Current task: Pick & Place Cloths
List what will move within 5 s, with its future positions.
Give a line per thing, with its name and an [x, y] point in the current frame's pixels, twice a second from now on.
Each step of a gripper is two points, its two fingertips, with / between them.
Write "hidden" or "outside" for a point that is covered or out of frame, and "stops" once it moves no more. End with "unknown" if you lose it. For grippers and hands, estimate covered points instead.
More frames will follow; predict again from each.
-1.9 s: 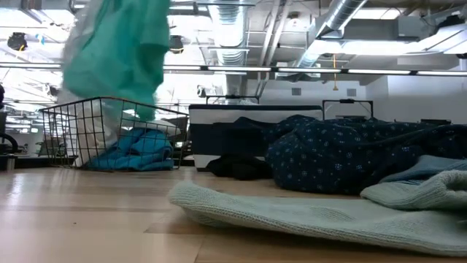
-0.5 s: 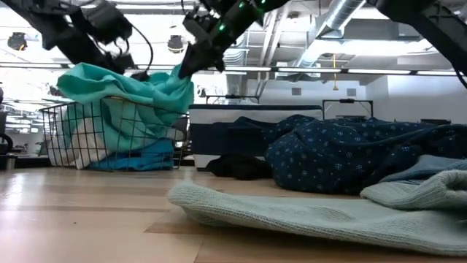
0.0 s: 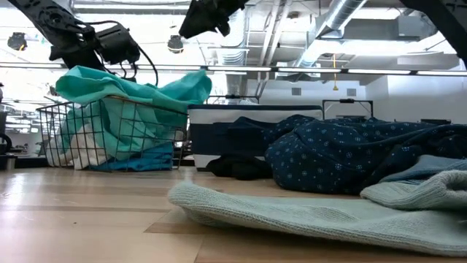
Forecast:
mint green cloth: [126, 107] [123, 105] [120, 106] [117, 106] [117, 103] [114, 106] [114, 104] [114, 103] [109, 106] [105, 110] [104, 113]
robot's left gripper: [131, 134]/[133, 134] [135, 87]/[146, 84] [137, 38]/[142, 30] outside outside outside [143, 51]/[146, 51] [162, 93]/[169, 91] [128, 119]/[129, 119] [113, 152]/[113, 152] [135, 121]/[138, 121]
robot's right gripper: [179, 32]/[182, 35] [206, 21]/[211, 28] [203, 75]/[210, 79] [168, 96]/[171, 96] [145, 44]/[146, 44] [142, 90]/[144, 90] outside outside outside outside outside

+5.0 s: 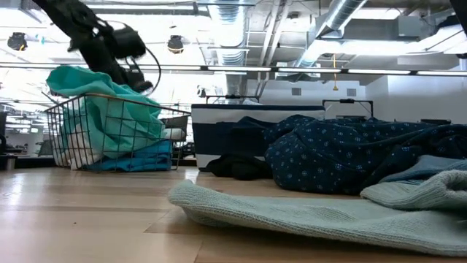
mint green cloth: [104, 113] [104, 113] [104, 113] [104, 113] [106, 115] [112, 124] stops
robot's left gripper: [135, 121]/[138, 121] [131, 76]/[139, 69] [142, 14]/[142, 14] [143, 52]/[143, 52] [120, 99]/[120, 99] [124, 132]/[124, 132] [119, 150]/[119, 150] [134, 92]/[134, 92] [142, 32]/[142, 32] outside outside
robot's right gripper: outside outside outside outside outside outside outside outside outside [321, 16]/[336, 27] [377, 133]/[396, 129]

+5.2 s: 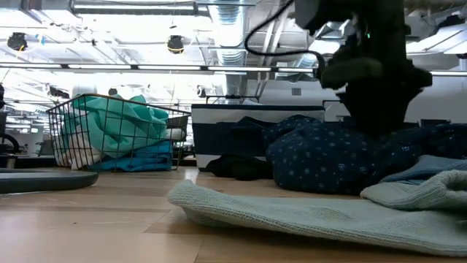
navy patterned garment: [365, 156] [364, 156] [336, 107] [250, 69] [269, 42] [259, 61] [252, 78] [257, 86] [271, 97] [274, 116] [274, 118]
robot's right gripper: [371, 152]/[389, 146] [369, 164]/[370, 164] outside outside outside outside outside [271, 33]/[271, 33] [273, 60]/[273, 59] [251, 124]/[252, 124] [254, 133]/[261, 133]

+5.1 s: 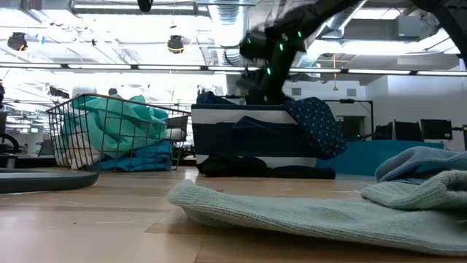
navy patterned garment: [274, 118] [274, 118] [274, 118] [272, 118] [269, 117] [263, 99] [252, 121] stops
robot's right gripper: [249, 122]/[258, 124] [260, 59]/[272, 63] [322, 67]/[339, 69] [326, 135]/[346, 135] [314, 128]/[316, 129] [277, 37]/[277, 38] [265, 131]/[265, 131] [260, 143]/[263, 143] [253, 62]/[266, 68] [329, 22]/[345, 34] [449, 124]/outside

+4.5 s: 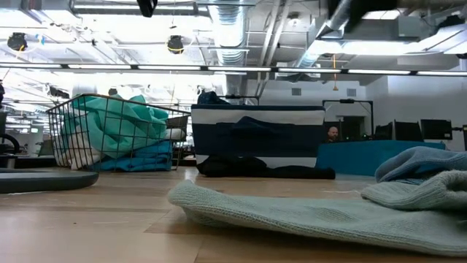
blue socks: [427, 167] [427, 167] [434, 166] [412, 143] [354, 78] [340, 62] [348, 92] [352, 114] [362, 121] [360, 127] [360, 134]
robot's right gripper: [329, 22]/[345, 34] [449, 124]/outside outside [442, 172]/[442, 172] [356, 44]/[356, 44] [349, 27]/[349, 27] [360, 64]/[360, 64] [360, 95]/[360, 95] [369, 103]/[369, 103] [359, 118]/[359, 118] [364, 112]/[369, 111]

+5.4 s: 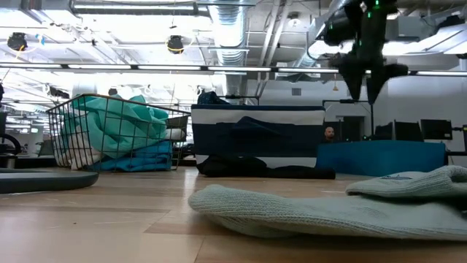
pale green socks: [349, 207] [349, 207] [349, 207] [349, 207] [339, 207] [303, 201] [276, 33] [315, 21] [353, 8] [368, 41] [355, 113]
robot's right gripper: [356, 101]/[370, 102] outside outside [431, 8]/[424, 28] [409, 230]/[421, 194] [381, 251]/[370, 241] [282, 29]/[282, 30] outside outside [367, 22]/[367, 22] [354, 97]/[354, 97]

